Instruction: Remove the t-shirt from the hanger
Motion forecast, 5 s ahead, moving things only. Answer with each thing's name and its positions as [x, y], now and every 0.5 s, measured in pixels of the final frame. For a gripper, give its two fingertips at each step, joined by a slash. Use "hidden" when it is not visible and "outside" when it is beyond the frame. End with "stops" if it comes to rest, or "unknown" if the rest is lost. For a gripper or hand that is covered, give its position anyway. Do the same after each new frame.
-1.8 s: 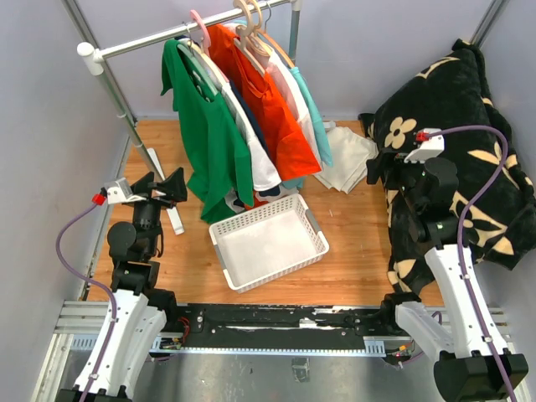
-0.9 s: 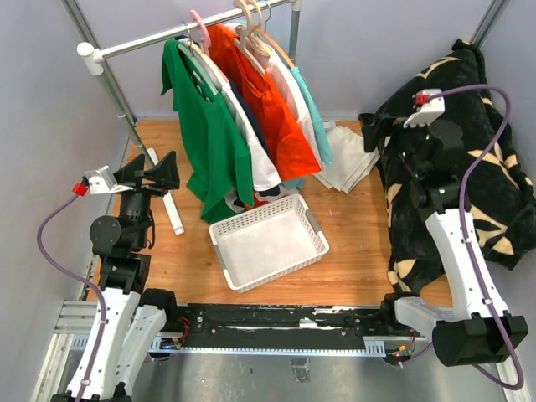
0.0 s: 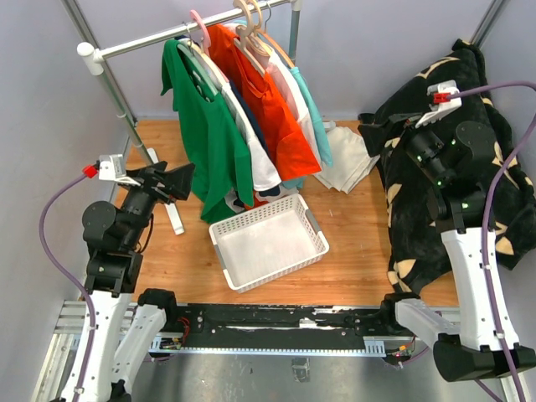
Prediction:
teal t-shirt: [295, 113] [295, 113] [295, 113] [295, 113] [298, 113] [300, 111] [299, 112] [298, 112] [302, 110] [307, 107] [313, 107]
orange plastic hanger: [267, 46] [267, 46] [267, 46] [267, 46] [268, 46] [269, 45] [269, 45] [269, 45] [273, 42] [280, 39] [291, 41]
robot's left gripper: [166, 162]/[192, 162] [163, 148]/[192, 149] [170, 151]/[197, 154] [172, 155]/[199, 157] [174, 155]/[201, 158] [174, 155]/[201, 158] [174, 155]/[201, 158] [174, 155]/[201, 158] [174, 155]/[201, 158] [175, 153]/[201, 157] [178, 152]/[204, 156]
robot's right gripper: [361, 125]/[392, 116] [322, 91]/[346, 81] [310, 80]/[327, 72] [300, 81]/[317, 72] [291, 82]/[306, 73] [292, 73]/[305, 66] [289, 72]/[297, 66] [292, 68]/[296, 66] [294, 64]/[298, 62] [303, 57]/[308, 54] [314, 62]/[318, 59]

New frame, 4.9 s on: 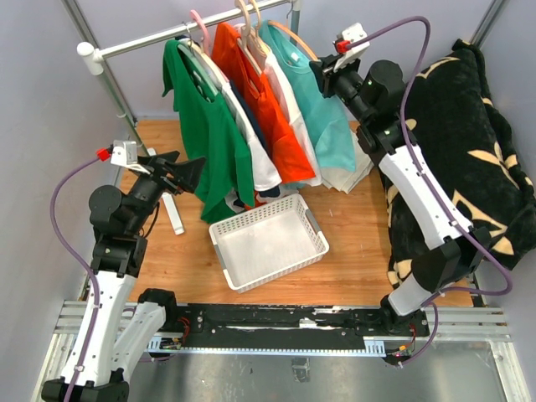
teal t-shirt: [312, 106] [319, 112] [330, 109] [361, 124] [366, 158] [367, 177] [367, 181] [366, 182] [365, 183] [362, 183] [358, 183]
orange plastic hanger: [289, 40] [304, 46] [336, 40] [375, 51] [373, 95] [369, 117] [367, 121] [366, 123] [365, 125] stops
robot's left gripper: [178, 152]/[204, 156] [178, 149]/[203, 153] [180, 142]/[205, 149] [184, 125]/[208, 137] [256, 113]/[281, 131] [307, 106]/[338, 123] [318, 100]/[349, 116] [324, 98]/[353, 113] [335, 108]/[344, 112] [358, 127]/[359, 127] [350, 129]/[370, 149]
robot's right gripper: [312, 61]/[317, 58] [324, 74]/[329, 71] [364, 70]/[369, 68] [420, 78]/[428, 76] [403, 127]/[409, 125] [398, 152]/[404, 150] [396, 155]/[402, 153] [393, 156]/[399, 154] stops

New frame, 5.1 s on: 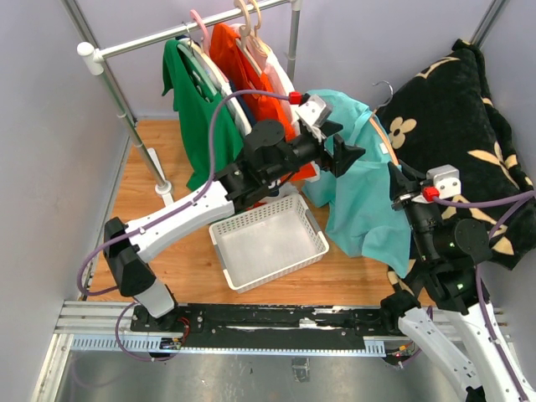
teal t-shirt: [357, 183] [356, 182] [355, 185] [351, 186] [346, 181] [344, 170] [343, 165] [339, 164] [334, 165] [329, 168] [329, 170]
orange plastic hanger: [366, 128] [361, 129] [357, 132] [353, 134] [344, 126] [338, 110] [339, 103] [342, 103] [342, 108] [338, 121] [340, 127]
robot's left gripper: [342, 127]/[365, 149] [344, 96]/[370, 124] [358, 104]/[377, 126] [367, 113]/[368, 114] [354, 106]/[355, 107] [336, 63]/[337, 64] [337, 62]/[338, 62] [333, 54]/[334, 55] [331, 63]/[332, 63] [328, 79]/[329, 80] [334, 83]/[335, 84]
robot's right gripper: [390, 160]/[396, 158] [385, 160]/[390, 158] [381, 163]/[387, 161] [380, 164]/[385, 162] [376, 165]/[405, 154] [374, 182]/[402, 169] [377, 191]/[378, 191] [376, 197]/[377, 197] [370, 198]/[387, 194] [408, 182]/[434, 179] [381, 167]/[409, 155]

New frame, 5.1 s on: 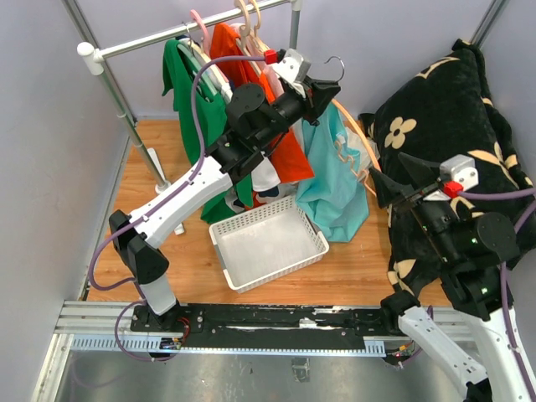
orange plastic hanger: [342, 127] [346, 128] [347, 129] [351, 129] [357, 130] [362, 133] [361, 134] [363, 138] [375, 138] [386, 141] [407, 139]
robot's left gripper: [338, 84]/[339, 85] [343, 88]/[343, 88] [345, 89]/[346, 90] [346, 90]/[347, 90] [334, 87]/[352, 102] [326, 104]/[344, 120] [346, 111]/[359, 123] [347, 108]/[347, 109] [325, 83]/[326, 83] [313, 73]/[313, 73] [315, 78]/[316, 78]
robot's right gripper: [371, 165]/[398, 152] [363, 161]/[384, 150] [365, 157]/[374, 153] [371, 155]/[375, 153] [381, 160]/[385, 158] [388, 164]/[392, 163] [386, 166]/[390, 165] [390, 171]/[394, 169] [405, 178]/[410, 176] [412, 184]/[416, 182] [436, 185]/[441, 184]

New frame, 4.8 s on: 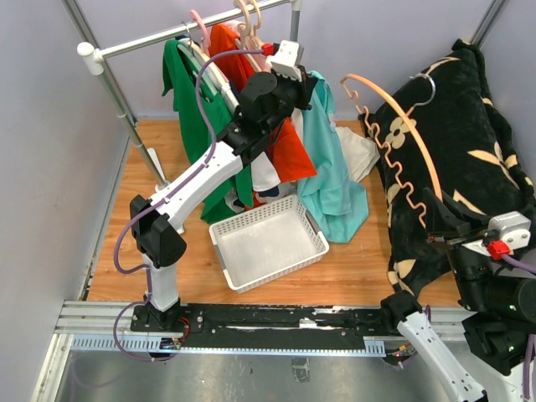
teal t-shirt: [328, 165] [331, 172] [335, 161] [274, 176] [276, 197] [278, 219] [280, 239] [279, 243] stops
orange plastic hanger: [399, 141] [421, 137] [419, 138] [411, 135] [401, 136] [391, 137] [381, 138] [373, 138] [369, 139] [368, 137] [354, 128]
robot's left gripper: [314, 76]/[315, 77] [333, 95]/[333, 95] [331, 56]/[331, 57] [270, 68]/[271, 69] [266, 121]/[266, 122] [286, 169]/[286, 170] [264, 205]/[265, 205] [245, 217]/[245, 217] [261, 223]/[262, 223] [273, 235]/[273, 235] [260, 230]/[281, 238]
robot's right gripper: [428, 185]/[433, 184] [442, 180]/[447, 180] [438, 179]/[443, 178] [429, 174]/[434, 173] [415, 171]/[419, 170] [406, 172]/[410, 171] [400, 171]/[405, 171] [392, 167]/[396, 167] [390, 166]/[395, 166] [392, 167]/[396, 166] [382, 158]/[386, 157]

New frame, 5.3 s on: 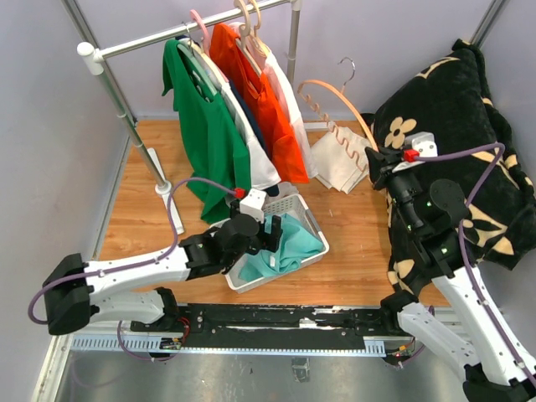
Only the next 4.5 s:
orange plastic hanger: [339, 118] [319, 81] [298, 62] [281, 47] [276, 48] stops
robot's left gripper: [254, 219]/[282, 229] [243, 211]/[270, 222] [228, 211]/[252, 221] [223, 211]/[248, 219] [220, 211]/[245, 219] [220, 207]/[246, 216] [219, 204]/[246, 212] [218, 204]/[245, 212] [215, 203]/[242, 210] [214, 203]/[241, 210]
robot's right gripper: [368, 146]/[372, 145] [350, 111]/[354, 109] [327, 83]/[331, 82] [312, 71]/[315, 70] [305, 71]/[310, 69] [314, 72]/[335, 62] [300, 79]/[319, 66] [277, 86]/[295, 75] [272, 83]/[286, 75] [276, 79]/[283, 76]

